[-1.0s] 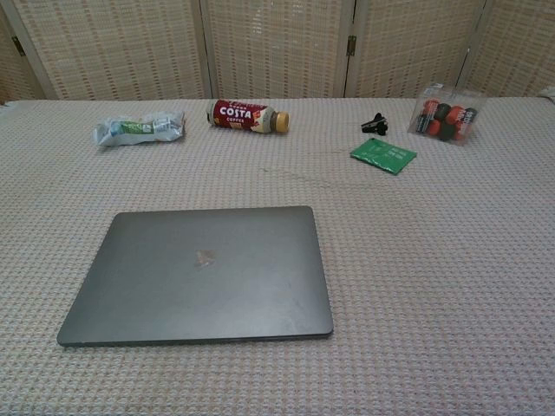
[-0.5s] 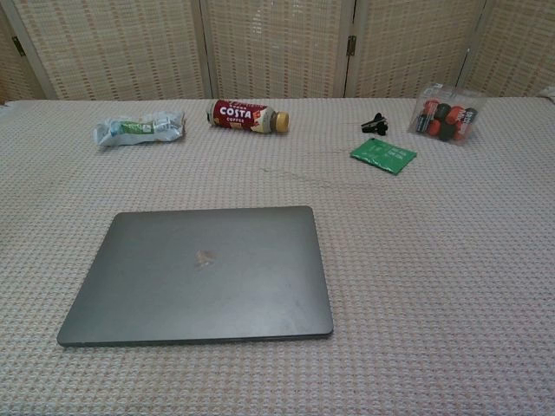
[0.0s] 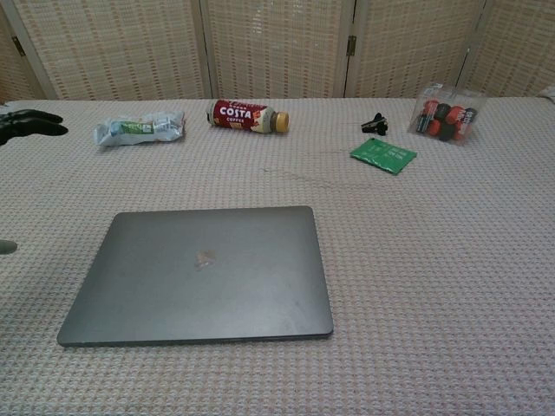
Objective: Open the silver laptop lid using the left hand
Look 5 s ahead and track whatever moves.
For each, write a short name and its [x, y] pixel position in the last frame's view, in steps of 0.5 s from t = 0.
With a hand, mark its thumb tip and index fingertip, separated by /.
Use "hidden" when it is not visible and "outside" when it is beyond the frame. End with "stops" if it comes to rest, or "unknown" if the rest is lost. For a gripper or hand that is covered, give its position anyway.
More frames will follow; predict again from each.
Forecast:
silver laptop: [202, 275] [202, 275] [202, 275] [202, 273] [201, 264] [199, 245] [194, 224] [194, 216] [194, 214] [194, 213] [196, 208]
left robot hand: [16, 247]/[68, 131] [153, 311]/[228, 198] [203, 337]/[278, 231] [208, 348]/[275, 248] [204, 324]/[262, 236] [202, 276]/[251, 214] [195, 217]/[237, 170] [194, 184]/[236, 144] [193, 176]/[236, 138] [194, 172]/[236, 134] [192, 168]/[232, 127]
right robot hand: outside outside outside outside outside outside outside [553, 257]/[450, 229] [382, 263]/[307, 252] [320, 258]/[261, 252] [290, 266]/[237, 262]

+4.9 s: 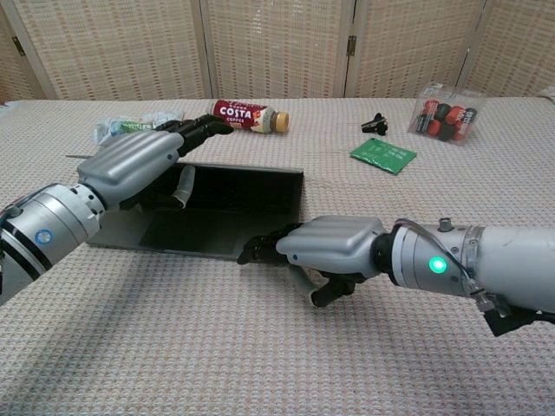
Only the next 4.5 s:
silver laptop: [195, 209] [197, 205] [204, 195] [210, 176] [214, 163] [215, 153] [215, 146] stops
left robot hand: [191, 167]/[233, 130] [195, 169]/[227, 116] [193, 146]/[221, 90] [202, 109]/[227, 54] [204, 77]/[224, 26] [196, 57]/[208, 9] [162, 56]/[165, 13] [138, 59]/[137, 18] outside outside
right robot hand: [291, 265]/[238, 262] [286, 267]/[233, 263] [280, 266]/[229, 262] [278, 265]/[227, 260] [279, 260]/[230, 255] [281, 255]/[232, 250] [284, 253]/[236, 248] [289, 244]/[238, 238] [412, 176]/[353, 154] [486, 135]/[421, 103]

